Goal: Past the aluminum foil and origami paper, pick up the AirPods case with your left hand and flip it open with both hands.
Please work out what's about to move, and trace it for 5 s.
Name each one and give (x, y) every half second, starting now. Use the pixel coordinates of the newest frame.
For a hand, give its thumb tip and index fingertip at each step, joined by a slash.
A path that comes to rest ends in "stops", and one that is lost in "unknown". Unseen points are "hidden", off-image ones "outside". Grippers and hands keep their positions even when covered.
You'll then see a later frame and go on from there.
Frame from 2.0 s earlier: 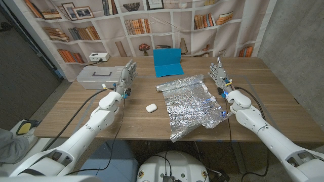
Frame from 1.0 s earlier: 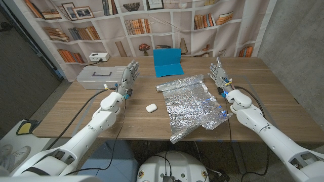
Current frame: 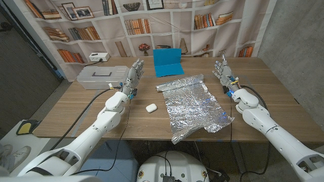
left robot hand: (139, 59)/(143, 61) (140, 60)/(144, 62) (140, 61)/(143, 61) (141, 62)/(143, 61) (142, 62)/(143, 61) (144, 63)/(144, 61) (146, 64)/(144, 61) (148, 65)/(144, 60) (150, 67)/(143, 59) (151, 69)/(142, 57) (152, 71)/(142, 56)
right robot hand: (223, 55)/(217, 62) (225, 55)/(218, 62) (225, 54)/(218, 61) (226, 54)/(219, 61) (227, 54)/(220, 61) (228, 55)/(220, 61) (229, 55)/(221, 61) stops

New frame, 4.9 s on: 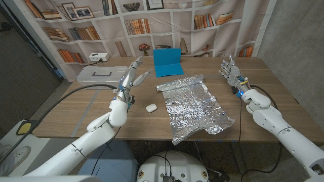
left robot hand: (151, 70)/(142, 56) (153, 74)/(142, 57) (154, 77)/(143, 57) (155, 79)/(144, 58) (155, 82)/(145, 58) (154, 83)/(145, 59) (153, 85)/(145, 60) (153, 87)/(145, 61) (154, 89)/(145, 63) (155, 91)/(146, 64) (154, 92)/(144, 66)

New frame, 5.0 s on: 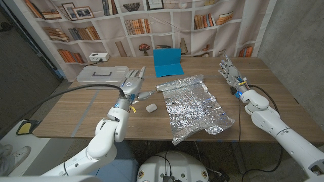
left robot hand: (154, 92)/(144, 66) (153, 94)/(146, 68) (154, 95)/(147, 70) (154, 97)/(148, 73) (153, 99)/(149, 74) (154, 101)/(149, 76) (154, 102)/(150, 78) (154, 104)/(149, 79) (153, 105)/(149, 81) (153, 106)/(147, 82) (153, 108)/(146, 84)
right robot hand: (225, 54)/(222, 60) (226, 54)/(223, 60) (227, 55)/(223, 60) (228, 55)/(224, 60) (229, 55)/(224, 60) (229, 56)/(224, 60) (229, 56)/(224, 61) (230, 56)/(225, 61) (230, 57)/(226, 62) stops

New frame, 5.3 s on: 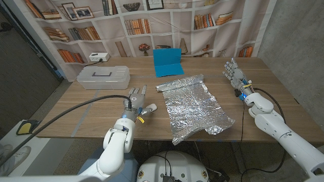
left robot hand: (152, 109)/(145, 85) (151, 110)/(144, 86) (151, 111)/(144, 87) (151, 112)/(144, 89) (152, 112)/(145, 89) (152, 113)/(145, 91) (153, 114)/(146, 93) (153, 114)/(146, 93) (153, 113)/(147, 93) stops

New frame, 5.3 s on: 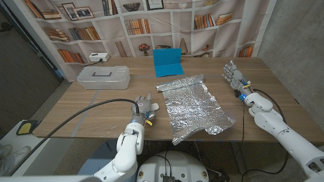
white AirPods case: (153, 107) (154, 107) (155, 106) (155, 102) (155, 95) (157, 89) (159, 84) (161, 79) (165, 76) (169, 74) (171, 73)
left robot hand: (154, 112)/(150, 93) (154, 111)/(151, 92) (154, 110)/(151, 91) (154, 106)/(152, 87) (154, 100)/(152, 81) (155, 94)/(154, 74) (158, 89)/(156, 68) (160, 84)/(158, 63) (164, 81)/(161, 59) (168, 79)/(164, 57) (169, 78)/(165, 57)
right robot hand: (231, 60)/(226, 65) (231, 60)/(226, 65) (231, 60)/(226, 65) (232, 59)/(226, 64) (233, 59)/(227, 64) (234, 58)/(229, 63) (235, 58)/(230, 62) (236, 57)/(231, 61) (235, 56)/(230, 60) stops

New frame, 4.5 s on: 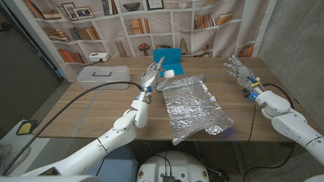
white AirPods case: (169, 74) (171, 73) (171, 72) (174, 71) (176, 71) (179, 70) (182, 70) (184, 70) (185, 70) (187, 71) (188, 72)
left robot hand: (168, 79)/(164, 57) (169, 78)/(165, 57) (170, 77)/(165, 56) (172, 76)/(167, 55) (174, 75)/(169, 55) (177, 75)/(171, 54) (180, 74)/(174, 54) (182, 75)/(176, 54) (184, 76)/(178, 55) (185, 76)/(180, 56) (186, 77)/(181, 56)
right robot hand: (233, 56)/(230, 59) (228, 59)/(231, 58) (226, 59)/(231, 57) (221, 60)/(230, 55) (217, 61)/(227, 53) (212, 63)/(222, 52) (206, 64)/(218, 53) (202, 65)/(215, 53) (199, 67)/(211, 53) (196, 68)/(210, 55) (196, 69)/(209, 56)

